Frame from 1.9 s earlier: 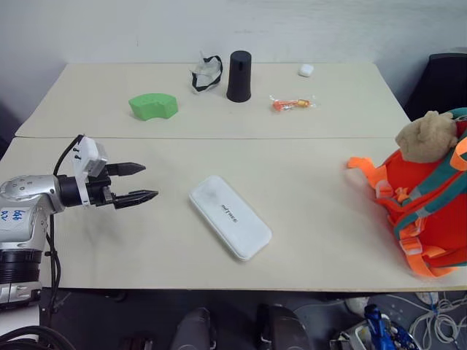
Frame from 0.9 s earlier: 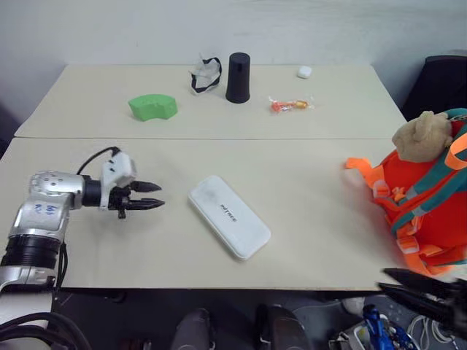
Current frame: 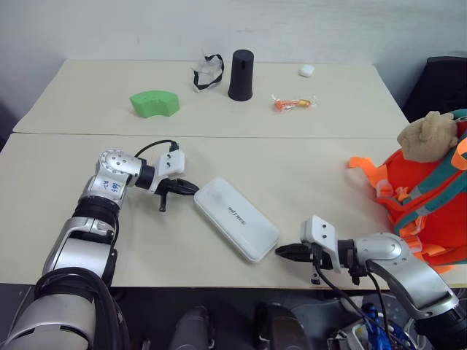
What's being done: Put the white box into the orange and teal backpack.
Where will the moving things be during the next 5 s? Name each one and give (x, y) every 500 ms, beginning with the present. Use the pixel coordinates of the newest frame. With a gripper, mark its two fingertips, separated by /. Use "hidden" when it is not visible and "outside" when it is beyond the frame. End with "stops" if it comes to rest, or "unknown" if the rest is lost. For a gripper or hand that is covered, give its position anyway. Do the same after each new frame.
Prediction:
white box: (236, 219) (257, 222) (256, 224) (251, 223) (249, 218) (255, 210) (239, 182) (241, 179) (249, 180) (248, 168) (233, 144)
orange and teal backpack: (440, 194) (440, 194) (440, 194) (440, 194) (440, 194) (440, 194) (440, 194) (440, 194) (440, 194) (437, 190) (426, 184)
beige plush keychain: (427, 138) (427, 138) (427, 138) (427, 138) (427, 138) (427, 138) (427, 138) (427, 138) (427, 138) (423, 131) (396, 133)
left gripper: (199, 190)/(197, 192) (208, 224)/(207, 222) (197, 213)/(196, 207) (209, 216)/(205, 216) (231, 214)/(225, 218) (244, 204)/(237, 207) (221, 180)/(217, 182) (217, 183)/(214, 181) (222, 186)/(219, 182) (223, 174)/(221, 171) (214, 149)/(212, 148)
right gripper: (275, 251)/(277, 252) (303, 225)/(304, 227) (317, 225)/(319, 226) (302, 222)/(303, 223) (294, 221)/(296, 223) (297, 225)/(298, 226) (343, 213)/(353, 207) (385, 217)/(412, 208) (397, 207)/(432, 203) (389, 184)/(422, 186) (361, 177)/(396, 177)

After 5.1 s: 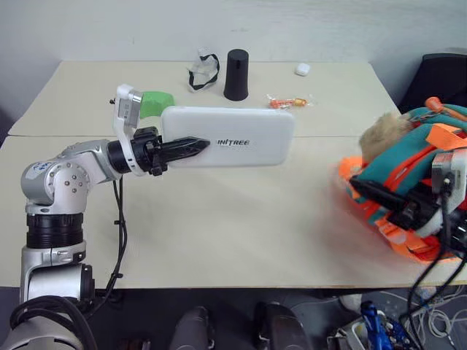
white box: (228, 137) (238, 142) (257, 152) (275, 152) (267, 157) (283, 163) (298, 169) (323, 179) hidden hidden hidden
orange and teal backpack: (421, 183) (385, 198) (379, 220) (380, 221) (382, 221) (382, 220) (382, 219) (376, 217) (359, 211) (343, 205) (337, 199)
beige plush keychain: (385, 139) (335, 183) (334, 215) (341, 212) (341, 211) (341, 212) (341, 214) (336, 213) (319, 210) (302, 207) (296, 200)
left gripper: (210, 142)/(208, 141) (218, 147)/(216, 145) (231, 158)/(229, 153) (248, 160)/(247, 154) (241, 164)/(241, 158) (258, 169)/(259, 162) (275, 174)/(276, 166) (297, 184)/(299, 173) (285, 187)/(294, 161) (273, 190)/(288, 149) (281, 179)/(290, 137)
right gripper: (350, 181)/(387, 179) (342, 245)/(368, 227) (347, 282)/(368, 259) (348, 283)/(368, 260) (350, 283)/(371, 260) (351, 282)/(371, 259) (353, 282)/(372, 259) (349, 279)/(368, 256) (336, 268)/(355, 248) (324, 257)/(342, 239) (315, 243)/(333, 228)

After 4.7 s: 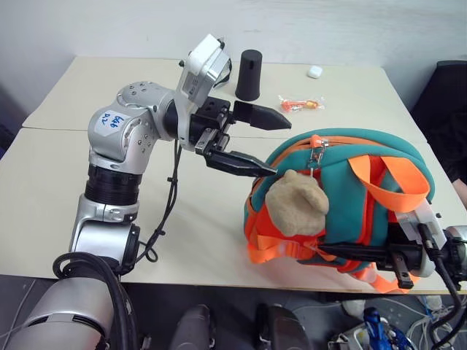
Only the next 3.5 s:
orange and teal backpack: (338, 202) (336, 197) (334, 192) (331, 190) (318, 181) (309, 174) (308, 174) (321, 184)
beige plush keychain: (296, 204) (295, 198) (294, 192) (287, 180) (251, 175) (223, 220) (225, 249) (234, 252)
left gripper: (277, 172)/(291, 126) (284, 183)/(290, 144) (290, 195)/(288, 163) (282, 192)/(277, 167) (239, 187)/(236, 166) (213, 229)/(215, 212) (217, 256)/(221, 242) (209, 247)/(217, 219)
right gripper: (317, 246)/(336, 231) (313, 241)/(331, 226) (308, 235)/(326, 222) (305, 229)/(323, 217) (314, 202)/(328, 194) (322, 182)/(332, 176) (324, 179)/(334, 174) (347, 212)/(362, 194)

